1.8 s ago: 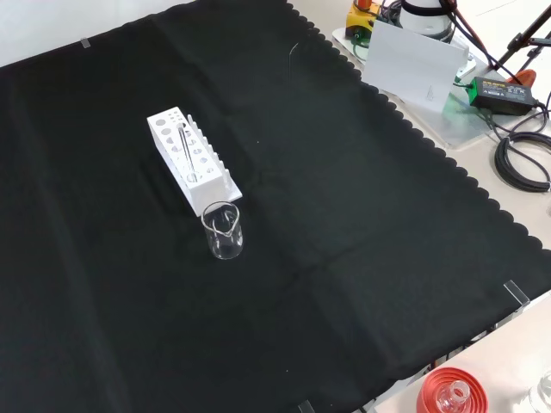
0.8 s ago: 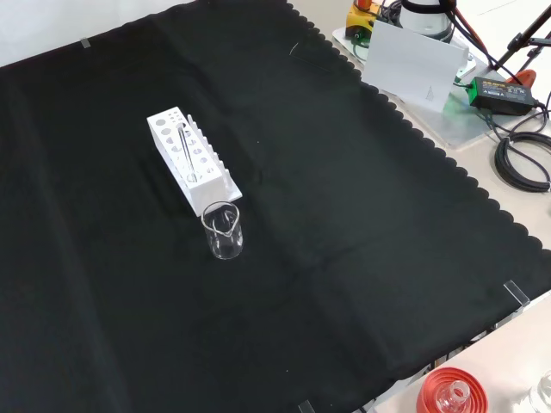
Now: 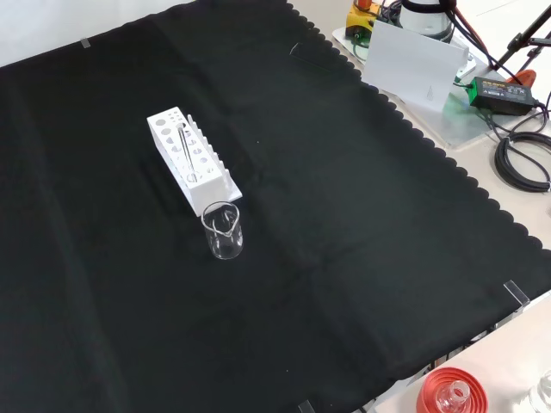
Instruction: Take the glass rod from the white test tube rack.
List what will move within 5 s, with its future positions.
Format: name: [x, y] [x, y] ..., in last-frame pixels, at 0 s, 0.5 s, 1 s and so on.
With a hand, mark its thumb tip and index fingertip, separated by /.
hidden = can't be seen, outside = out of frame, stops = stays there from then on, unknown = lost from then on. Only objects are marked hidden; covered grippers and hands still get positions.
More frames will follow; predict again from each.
white and black robot hand: outside outside outside outside outside outside outside outside [210, 34]/[142, 26] [207, 57]/[141, 55] [202, 73]/[139, 74]

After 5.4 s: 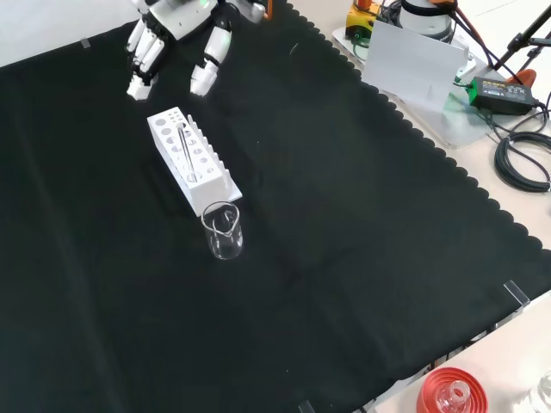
clear glass rod: [190, 165] [190, 165] [190, 165] [190, 165] [189, 165] [188, 165] [187, 164] [189, 164] [190, 164] [189, 161] [189, 150]
white and black robot hand: [198, 92]/[138, 96] [202, 106]/[145, 111] [207, 119]/[153, 126] [206, 128]/[158, 136] [198, 131]/[160, 138] [190, 134]/[162, 139] [186, 136]/[165, 141] [187, 138]/[169, 142] [189, 140]/[173, 144] [191, 136]/[175, 139] [194, 121]/[179, 123]

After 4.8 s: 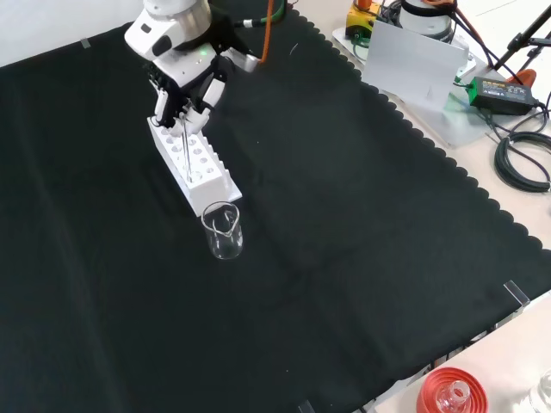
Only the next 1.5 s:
clear glass rod: [188, 157] [192, 138] [204, 111] [212, 95]
white and black robot hand: [191, 131]/[176, 132] [198, 107]/[182, 109] [213, 75]/[196, 78] [222, 57]/[205, 59]

